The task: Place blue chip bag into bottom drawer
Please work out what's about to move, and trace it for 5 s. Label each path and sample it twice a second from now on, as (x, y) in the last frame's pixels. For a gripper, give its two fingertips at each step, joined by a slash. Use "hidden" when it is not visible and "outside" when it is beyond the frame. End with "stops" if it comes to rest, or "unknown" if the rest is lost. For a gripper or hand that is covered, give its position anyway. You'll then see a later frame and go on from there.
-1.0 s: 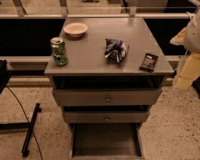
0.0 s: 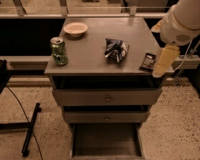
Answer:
blue chip bag: (117, 50) (117, 50) (117, 50) (117, 50) (117, 50) (117, 51) (120, 54) (122, 58) (123, 70) (122, 72) (120, 85)
robot gripper: (156, 76)/(152, 30) (143, 67)/(140, 24) (140, 63)/(137, 24) (131, 62)/(129, 31) (122, 60)/(121, 37) (117, 59)/(117, 42) (120, 58)/(120, 45) (124, 57)/(123, 47) (127, 69)/(125, 60) (127, 73)/(125, 64) (124, 86)/(122, 78)

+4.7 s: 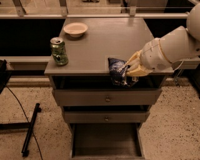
blue chip bag: (122, 72) (118, 92) (114, 111) (115, 117) (117, 127) (118, 136) (117, 137) (121, 135) (123, 134) stops
robot gripper: (127, 74)/(125, 65) (122, 92)/(121, 85) (118, 111)/(118, 104) (119, 116)/(120, 110) (120, 126)/(121, 120) (121, 135)/(123, 130) (121, 136)/(123, 131) (123, 135)/(126, 131) stops

